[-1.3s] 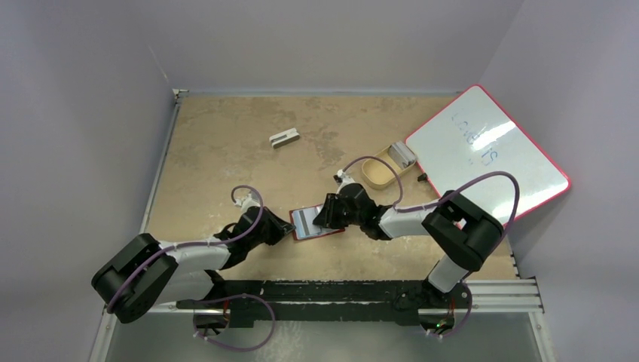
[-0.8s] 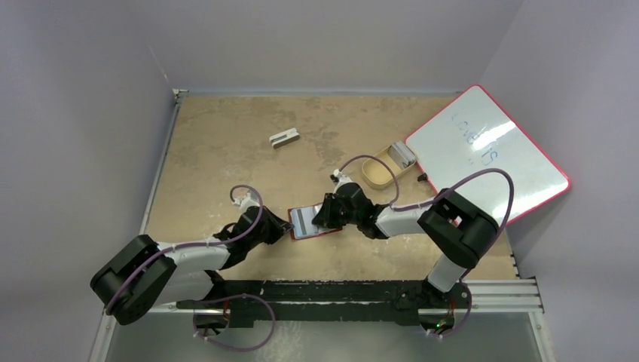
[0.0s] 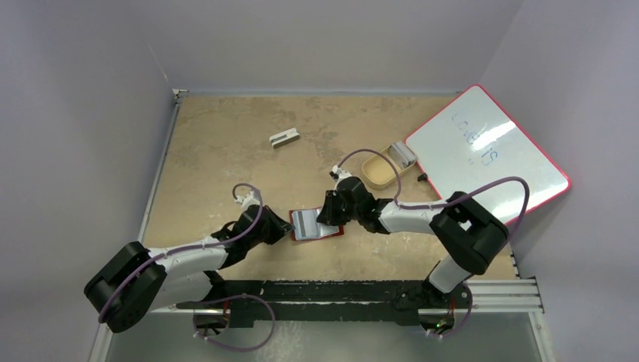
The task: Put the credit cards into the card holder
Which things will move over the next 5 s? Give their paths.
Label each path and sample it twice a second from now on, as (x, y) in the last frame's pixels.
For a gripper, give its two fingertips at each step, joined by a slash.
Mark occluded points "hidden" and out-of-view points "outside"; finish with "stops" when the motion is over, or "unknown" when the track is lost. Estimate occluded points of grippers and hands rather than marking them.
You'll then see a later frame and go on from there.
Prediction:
robot's left gripper: (292, 226)/(293, 226) (296, 225)/(299, 223) (300, 219)/(300, 218) (295, 220)/(296, 220) (305, 218)/(306, 218) (307, 218)/(308, 218) (306, 219)/(307, 218) (307, 218)/(307, 218) (305, 217)/(306, 217) stops
robot's right gripper: (318, 219)/(319, 219) (318, 220)/(318, 220) (316, 220)/(320, 219) (314, 217)/(316, 217) (309, 217)/(311, 217) (309, 217)/(311, 217) (308, 217)/(311, 217) (308, 217)/(311, 217) (311, 216)/(317, 216) (311, 211)/(321, 210) (305, 218)/(317, 216)

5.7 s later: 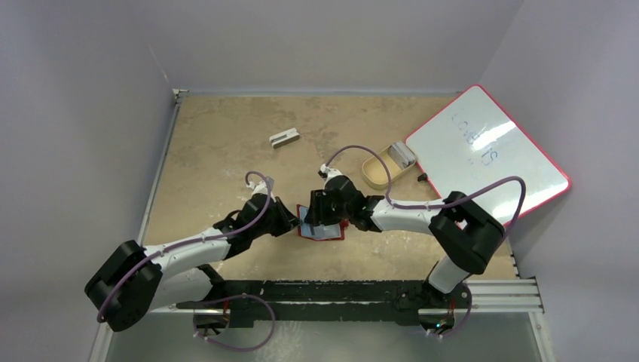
red card holder: (321, 223) (321, 223) (321, 223) (321, 223) (321, 223) (319, 220) (311, 213) (310, 214) (316, 215) stops
grey card with black stripe: (310, 222) (310, 222) (311, 223) (311, 222) (311, 222) (308, 218) (301, 210) (299, 212) (306, 213) (308, 213) hidden
robot's left gripper: (300, 222)/(301, 221) (300, 221)/(301, 221) (300, 221)/(301, 221) (300, 222)/(303, 221) (301, 221)/(304, 219) (303, 216)/(304, 216) (296, 207)/(298, 206) (297, 209)/(299, 209) (301, 210)/(302, 210) (306, 210)/(307, 209) (309, 210)/(310, 209)
robot's right gripper: (306, 219)/(316, 217) (313, 219)/(321, 217) (322, 214)/(325, 214) (325, 219)/(327, 218) (323, 218)/(325, 217) (315, 215)/(319, 214) (314, 212)/(321, 211) (304, 209)/(309, 208) (315, 210)/(319, 209) (314, 209)/(319, 208) (331, 207)/(338, 206)

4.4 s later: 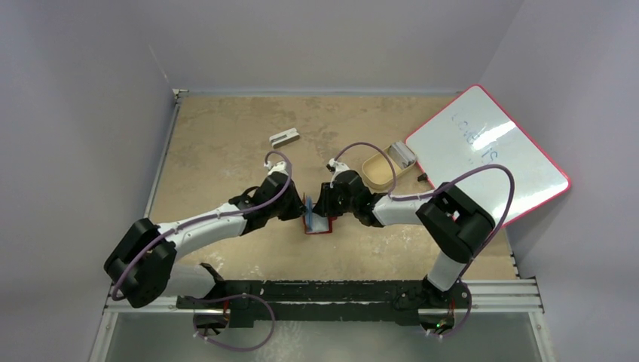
robot's left gripper: (305, 210)/(306, 210) (310, 210)/(311, 209) (306, 210)/(307, 209) (297, 211)/(298, 211) (289, 218)/(290, 218) (291, 219)/(292, 219) stops
robot's right gripper: (315, 209)/(319, 209) (323, 208)/(329, 207) (347, 186)/(358, 185) (375, 145)/(392, 141) (396, 155)/(412, 150) (400, 155)/(412, 150) (400, 153)/(412, 149) (401, 151)/(409, 148) (400, 149)/(400, 149) (384, 151)/(384, 151) (391, 153)/(401, 151)

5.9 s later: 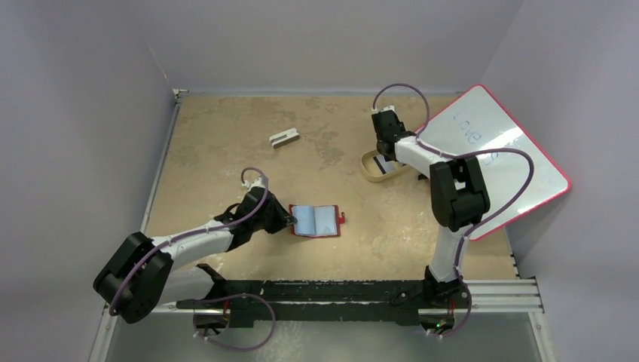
white card with black stripe: hidden hidden hidden hidden hidden hidden hidden hidden hidden (351, 160) (336, 169)
robot's left gripper: (294, 220)/(295, 219) (293, 221)/(294, 220) (293, 222)/(294, 222) (293, 222)/(293, 221) (293, 220)/(294, 220) (291, 222)/(292, 221) (291, 221)/(292, 221) (292, 221)/(293, 220) (292, 221)/(292, 220) (277, 210)/(284, 204) (301, 183)/(306, 179)
robot's right gripper: (402, 151)/(410, 149) (403, 149)/(406, 148) (395, 143)/(395, 143) (383, 151)/(388, 150) (396, 148)/(408, 145) (405, 147)/(409, 146) (405, 146)/(407, 146) (403, 144)/(403, 144) (396, 135)/(396, 135) (373, 145)/(373, 145) (346, 166)/(346, 166)

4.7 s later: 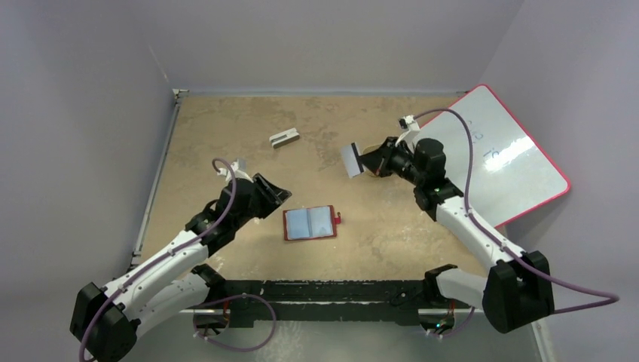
white card with black stripe: (351, 160) (326, 175) (323, 177) (322, 188) (328, 195) (333, 205) (335, 211) stops
silver patterned card: hidden hidden hidden (310, 182) (300, 196) (300, 211) (302, 220) stops
robot's left gripper: (282, 199)/(289, 193) (308, 177)/(311, 173) (310, 171)/(311, 171) (301, 176)/(301, 176) (287, 188)/(288, 188) (291, 207)/(292, 207) (299, 211)/(299, 211) stops
robot's right gripper: (359, 157)/(359, 157) (335, 172)/(335, 172) (332, 174)/(332, 174) (329, 185)/(329, 185) (334, 194)/(334, 194) (339, 197)/(339, 197) (339, 210)/(339, 210) stops

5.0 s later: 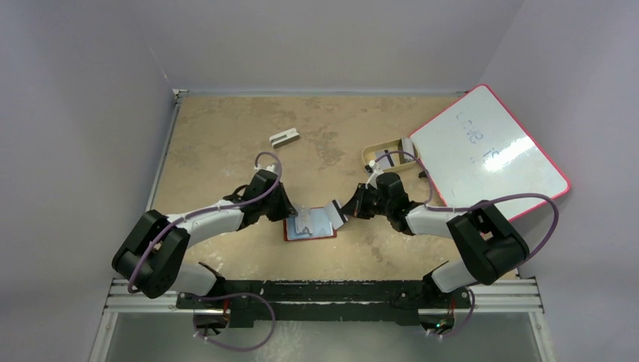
silver patterned card: (305, 222) (305, 222) (305, 224) (307, 223) (308, 224) (310, 223) (311, 223) (318, 223) (322, 223) stops
robot's left gripper: (295, 213)/(296, 213) (297, 215)/(298, 215) (296, 217)/(297, 216) (298, 215)/(298, 214) (300, 215)/(300, 215) (299, 216)/(302, 214) (300, 220)/(305, 217) (309, 219)/(314, 217) (315, 219)/(320, 217) (315, 220)/(321, 217) (297, 215)/(304, 212)

